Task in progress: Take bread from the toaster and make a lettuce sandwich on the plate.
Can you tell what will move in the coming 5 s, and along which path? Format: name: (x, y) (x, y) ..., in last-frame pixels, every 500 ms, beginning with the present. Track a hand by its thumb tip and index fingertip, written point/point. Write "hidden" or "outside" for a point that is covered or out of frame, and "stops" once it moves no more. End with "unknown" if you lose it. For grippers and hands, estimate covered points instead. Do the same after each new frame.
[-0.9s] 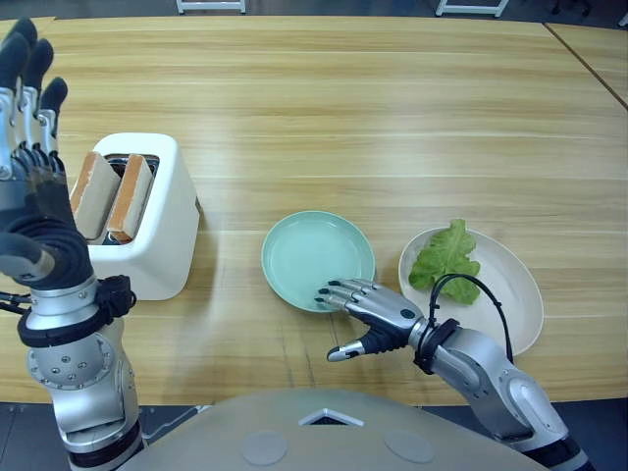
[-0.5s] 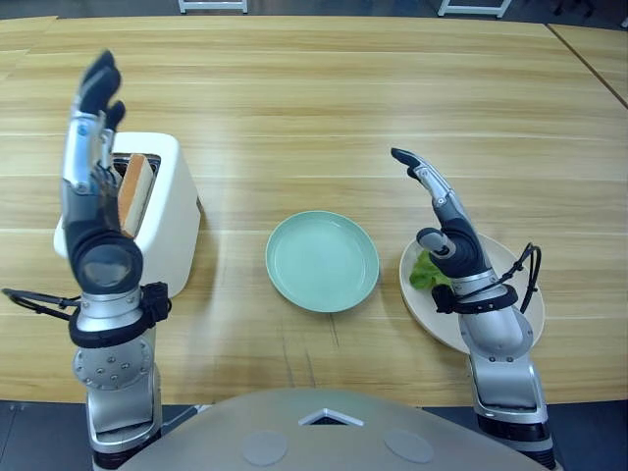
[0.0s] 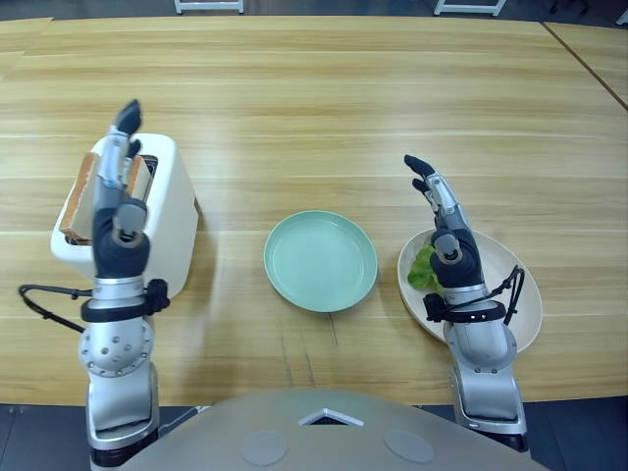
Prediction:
green plate: (322, 261) (322, 261) (322, 261) (322, 261) (324, 266) (328, 275) (331, 284) (334, 297) stops
bread slice: (86, 199) (95, 201) (94, 188) (77, 118) (121, 119) (212, 189) (303, 259) (336, 297) stops
lettuce leaf: (446, 263) (446, 263) (446, 263) (446, 263) (446, 263) (447, 262) (448, 261) (448, 261) (446, 257) (434, 259) (369, 242)
left robot hand: (132, 209)/(132, 104) (123, 201)/(88, 146) (103, 175)/(73, 153) (67, 83)/(42, 63) (107, 78)/(81, 55) (203, 155)/(184, 134) (298, 231)/(287, 214) (353, 279)/(351, 241) (401, 281)/(398, 197) (252, 175)/(209, 73) (112, 201)/(59, 156)
right robot hand: (443, 241)/(406, 158) (458, 239)/(447, 147) (452, 253)/(455, 172) (441, 275)/(452, 213) (445, 279)/(456, 230) (455, 271)/(460, 234) (466, 262)/(463, 239) (468, 265)/(464, 245) (464, 274)/(464, 248) (460, 262)/(453, 244) (396, 245)/(391, 223)

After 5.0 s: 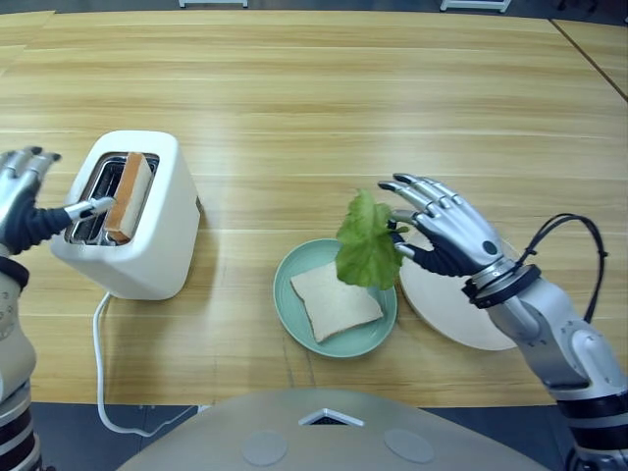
green plate: (334, 297) (334, 297) (334, 297) (334, 297) (334, 297) (334, 297) (332, 298) (312, 263) (314, 252) (314, 235) (308, 208)
bread slice: (336, 297) (336, 297) (336, 297) (336, 297) (336, 297) (336, 297) (333, 298) (310, 263) (313, 251) (313, 234) (308, 208)
bread slice: (128, 199) (130, 193) (170, 194) (235, 200) (300, 206) (335, 274) (329, 290) (307, 254) (312, 242) (313, 224) (307, 198)
lettuce leaf: (369, 242) (344, 276) (335, 290) (336, 291) (337, 292) (337, 292) (334, 292) (312, 257) (314, 247) (314, 231) (309, 206)
left robot hand: (112, 201)/(59, 156) (130, 191)/(104, 159) (174, 185)/(161, 160) (236, 182)/(227, 161) (297, 179)/(293, 162) (333, 240)/(330, 232) (326, 265)/(325, 249) (365, 176)/(371, 59) (309, 249)/(317, 189) (272, 283)/(277, 247) (263, 259)/(257, 194)
right robot hand: (396, 245)/(391, 223) (371, 275)/(363, 254) (367, 296)/(353, 256) (378, 312)/(355, 238) (389, 328)/(356, 220) (379, 392)/(319, 306) (367, 387)/(314, 313) (310, 318)/(286, 263) (335, 308)/(321, 273) (355, 292)/(350, 262) (368, 270)/(370, 218)

